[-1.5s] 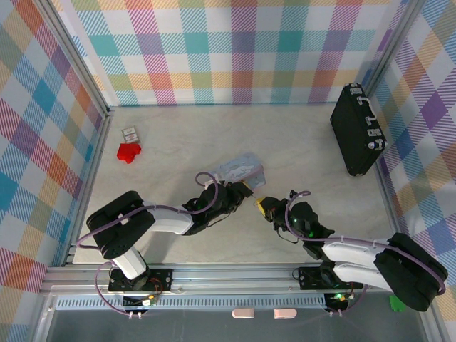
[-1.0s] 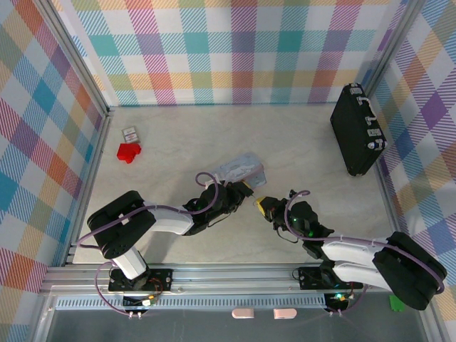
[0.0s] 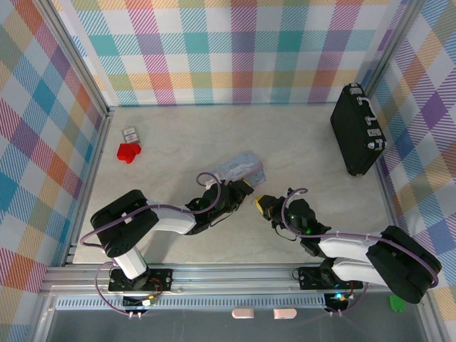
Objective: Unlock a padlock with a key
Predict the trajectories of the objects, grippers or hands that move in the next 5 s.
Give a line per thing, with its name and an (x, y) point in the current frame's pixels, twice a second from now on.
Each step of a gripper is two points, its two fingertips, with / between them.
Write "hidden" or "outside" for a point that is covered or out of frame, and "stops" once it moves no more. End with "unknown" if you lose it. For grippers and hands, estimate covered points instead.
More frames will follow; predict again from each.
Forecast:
light blue tin box: (238, 173) (244, 174) (246, 175) (247, 175) (248, 179) (249, 183) stops
small silver key: (253, 198) (259, 197) (261, 197) (260, 196) (260, 197) (259, 201) (252, 206) (244, 211) stops
robot's left gripper: (250, 185)/(251, 184) (254, 184)/(255, 182) (255, 186)/(256, 184) (256, 186)/(257, 184) (257, 187)/(258, 185) (254, 193)/(256, 192) (245, 194)/(247, 193) (240, 198)/(242, 197) stops
robot's right gripper: (258, 197)/(258, 197) (264, 194)/(264, 194) (267, 193)/(267, 193) (263, 192)/(263, 192) (264, 192)/(265, 193) (266, 194)/(276, 199) (255, 208)/(269, 202) (243, 215)/(253, 205) (247, 214)/(256, 205) (247, 210)/(255, 204) (247, 210)/(255, 203)

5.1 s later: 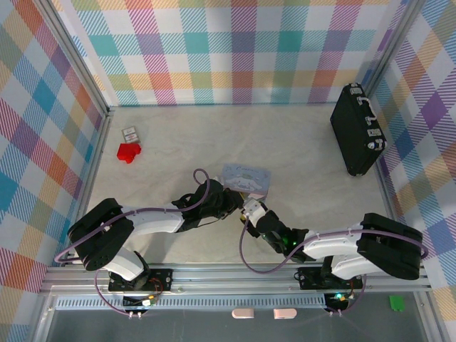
light blue tin box: (246, 182) (246, 182) (245, 182) (244, 182) (239, 187) (239, 187) (238, 185) (236, 182) (237, 177) (240, 172) (242, 170)
small black padlock: hidden hidden hidden hidden hidden hidden hidden (220, 206) (224, 202) (231, 196) (234, 194)
small silver key: (242, 212) (243, 211) (243, 211) (238, 214) (224, 222) (223, 219) hidden (214, 212) (218, 207) (226, 201) (229, 198)
robot's left gripper: (243, 199)/(244, 198) (243, 199)/(245, 198) (244, 199)/(245, 198) (236, 201)/(238, 201) (224, 206)/(226, 206) (224, 204)/(228, 204) (207, 198)/(219, 200) (191, 183)/(204, 182) (194, 180)/(206, 179) (186, 179)/(199, 177) (194, 181)/(206, 179)
robot's right gripper: (247, 210)/(255, 202) (246, 207)/(251, 203) (246, 208)/(247, 207) (245, 215)/(256, 209) (247, 214)/(261, 208) (248, 214)/(263, 211) (236, 220)/(249, 216) (225, 216)/(238, 212) (248, 196)/(262, 197) (254, 187)/(267, 189) (246, 199)/(258, 201)

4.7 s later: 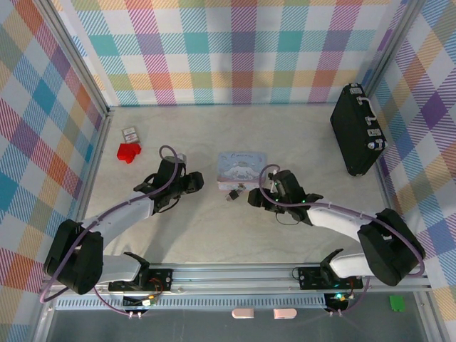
small black padlock: (234, 194) (234, 194) hidden hidden hidden hidden (237, 194) (239, 193) (241, 191) (244, 188) (250, 186)
small silver key: (229, 198) (229, 198) (228, 199) (227, 199) (227, 199) (229, 199) (231, 199) (235, 199) (238, 198) (241, 195) (246, 192)
robot's left gripper: (186, 178)/(199, 177) (202, 174)/(213, 172) (212, 167)/(222, 165) (211, 166)/(220, 163) (207, 167)/(216, 163) (204, 169)/(214, 165) (206, 176)/(216, 172) (207, 177)/(217, 173) (212, 180)/(222, 177) stops
robot's right gripper: (251, 196)/(264, 198) (240, 201)/(252, 203) (233, 194)/(241, 196) (231, 190)/(238, 193) (233, 189)/(236, 191) (236, 191)/(238, 192) (240, 190)/(240, 191) (245, 189)/(245, 190) (244, 188)/(244, 188) (251, 185)/(251, 185) (254, 181)/(254, 181)

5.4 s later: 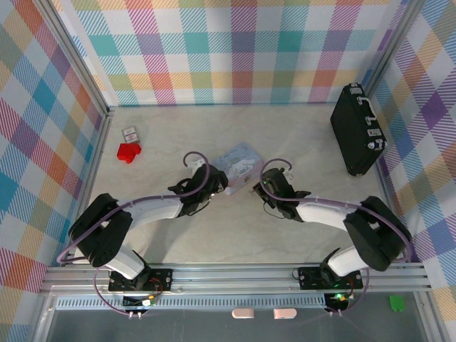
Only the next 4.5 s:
small black padlock: (256, 187) (276, 187) (281, 197) (280, 209) (282, 215) stops
small silver key: (252, 192) (272, 198) (279, 208) (278, 218) (280, 222) stops
robot's left gripper: (211, 179)/(222, 175) (183, 184)/(197, 184) (169, 196)/(184, 197) (165, 199)/(180, 199) (164, 199)/(180, 199) (145, 195)/(172, 191) (131, 171)/(158, 166) (141, 173)/(166, 172) (143, 167)/(167, 166) (144, 167)/(168, 166)
robot's right gripper: (262, 183)/(263, 183) (285, 183)/(285, 183) (284, 198)/(284, 198) (282, 209)/(283, 209) (281, 210)/(290, 212) (289, 188)/(308, 190) (299, 173)/(326, 170) (307, 170)/(332, 169) (307, 165)/(331, 165) (307, 164)/(331, 164)

